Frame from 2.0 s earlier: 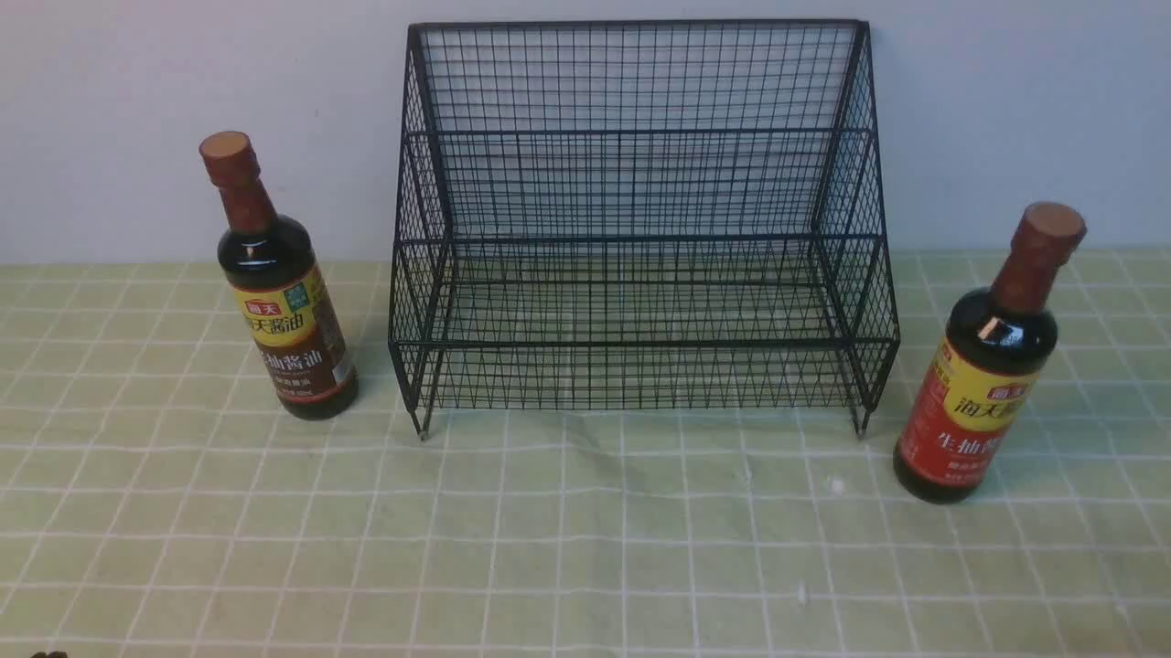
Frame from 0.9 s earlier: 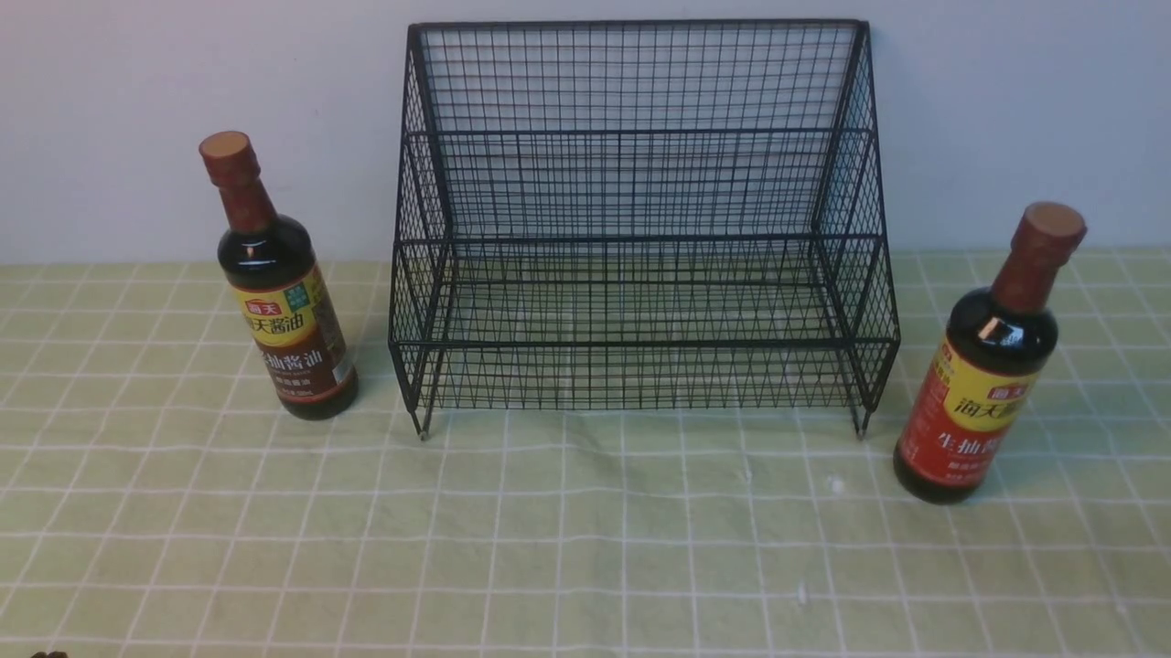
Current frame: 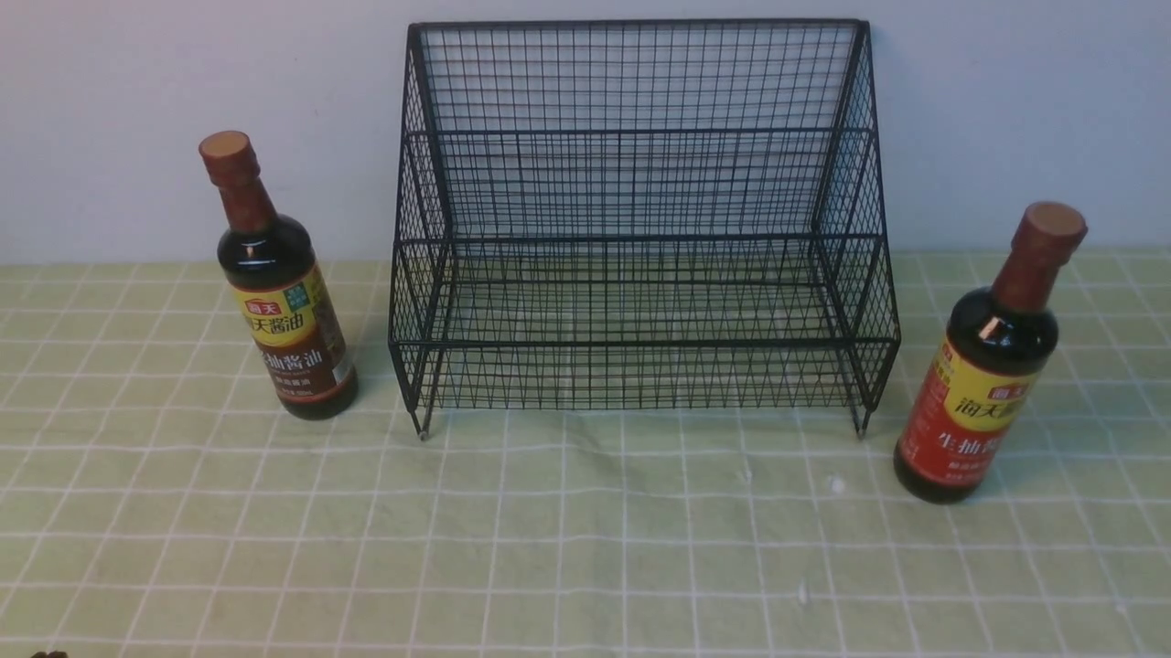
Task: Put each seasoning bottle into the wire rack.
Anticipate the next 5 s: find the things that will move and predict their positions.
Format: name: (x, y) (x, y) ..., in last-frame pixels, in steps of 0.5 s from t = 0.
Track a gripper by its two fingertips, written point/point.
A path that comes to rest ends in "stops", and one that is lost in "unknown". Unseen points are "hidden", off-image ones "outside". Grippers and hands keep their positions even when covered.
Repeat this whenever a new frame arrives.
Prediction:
red-label soy sauce bottle: (984, 364) (984, 364) (984, 364) (992, 365) (1021, 266) (1004, 140) (893, 207) (819, 254) stops
robot's left gripper: outside outside outside outside outside outside outside outside outside (21, 632)/(21, 632) outside
robot's right gripper: outside (1082, 231)/outside (963, 265)/(1056, 260) (1009, 277)/(1053, 274) (1073, 160)/(1123, 154) outside (828, 63)/(867, 55) (812, 159)/(847, 150) (847, 127)/(906, 111) outside outside

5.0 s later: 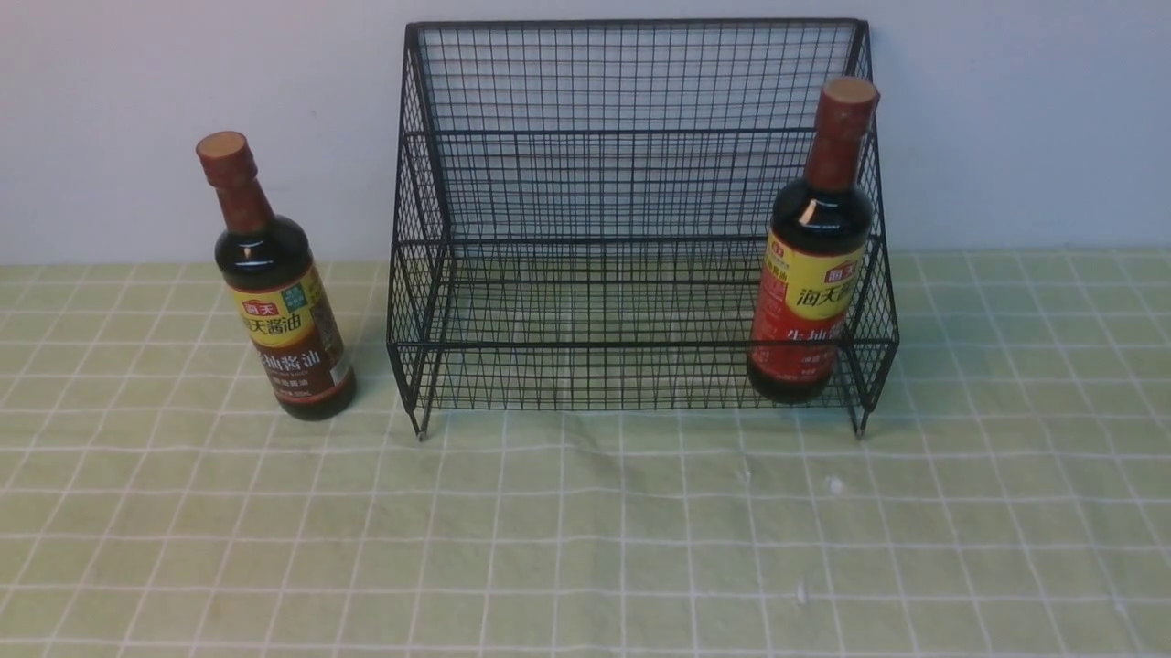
brown-label soy sauce bottle: (280, 287) (280, 287) (280, 287) (279, 286) (276, 284) (282, 211) (384, 102) (443, 105) (460, 174) (468, 201) (484, 201)
robot's left gripper: outside (111, 347)/(112, 347) (148, 145)/(195, 148) (199, 173)/(289, 183) (232, 197)/(272, 201) (184, 65)/(230, 70) outside outside (431, 84)/(467, 86) (409, 30)/(473, 34) outside

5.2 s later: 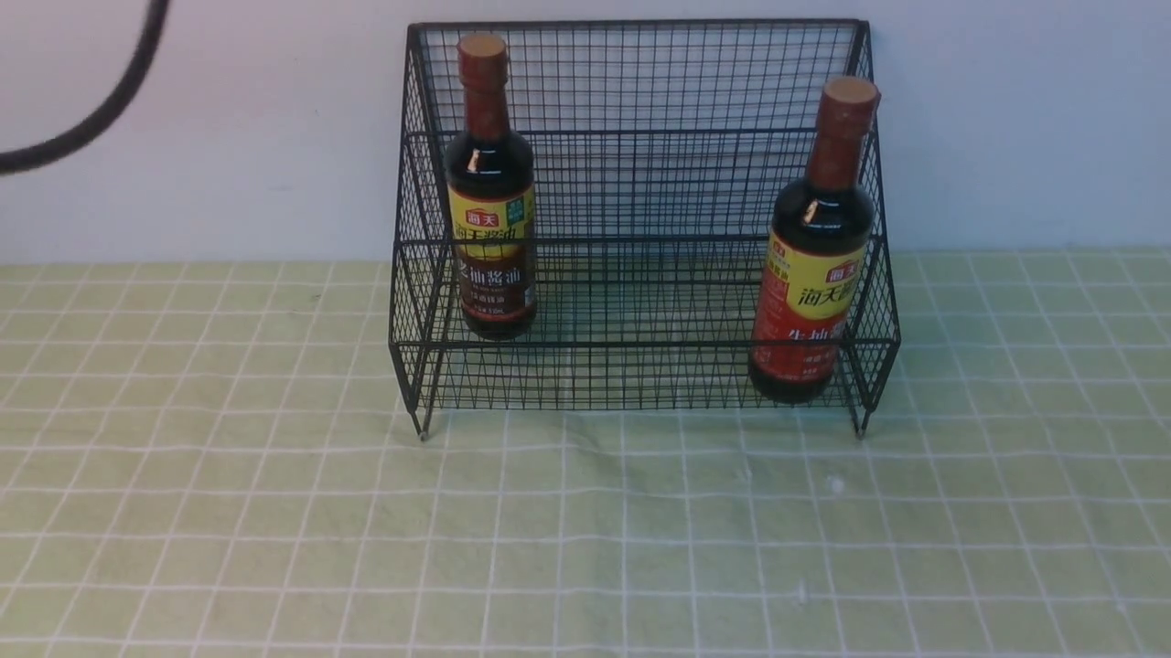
robot's left gripper: outside (12, 255)/(13, 255) (21, 591)/(22, 591) outside outside stops

